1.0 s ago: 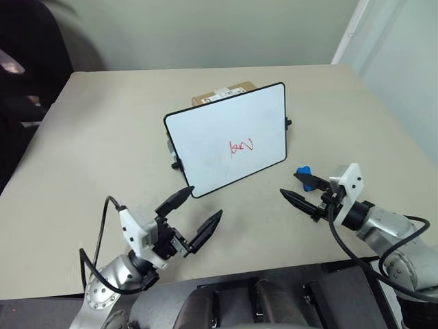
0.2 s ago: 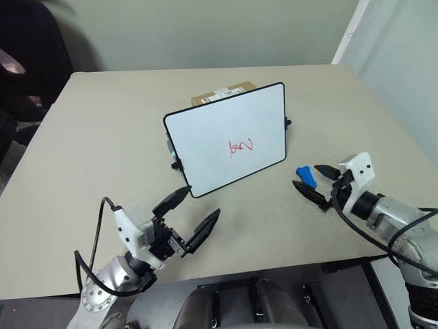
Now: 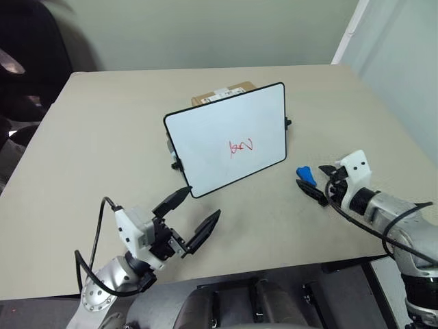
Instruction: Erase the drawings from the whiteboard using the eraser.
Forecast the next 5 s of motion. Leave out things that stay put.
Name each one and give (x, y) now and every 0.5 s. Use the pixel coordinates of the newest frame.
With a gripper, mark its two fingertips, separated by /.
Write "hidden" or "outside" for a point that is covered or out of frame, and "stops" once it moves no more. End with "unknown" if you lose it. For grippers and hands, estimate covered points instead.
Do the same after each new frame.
blue eraser: (307, 178) (309, 177) (312, 174) (274, 143) (260, 147) (253, 150) (248, 139) (254, 157) (253, 164) (247, 158) (241, 151)
black-framed whiteboard: (229, 138) (229, 138) (229, 138) (229, 138) (228, 138) (224, 137) stops
right gripper: (318, 167)/(296, 180) (317, 170)/(299, 181) (317, 171)/(307, 178) (279, 143)/(270, 150) (266, 146)/(257, 153) (259, 149)/(250, 156) (254, 138)/(245, 145) (259, 155)/(250, 162) (258, 161)/(250, 168) (253, 156)/(244, 162) (247, 150)/(237, 157)

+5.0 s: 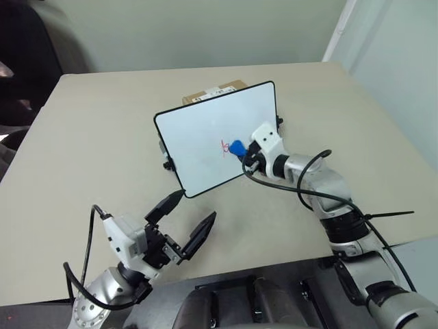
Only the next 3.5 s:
blue eraser: (241, 151) (228, 139) (222, 136) (233, 160) (230, 149) (231, 135) (226, 165) (257, 136)
black-framed whiteboard: (220, 138) (221, 137) (221, 136) (220, 136) (215, 127) (214, 127) (217, 132) (221, 135)
right gripper: (247, 150)/(237, 157) (234, 139)/(225, 146) (228, 136)/(220, 143) (237, 156)/(231, 164) (233, 145)/(227, 154) (234, 130)/(228, 140) (229, 160)/(224, 170) (261, 131)/(254, 141)

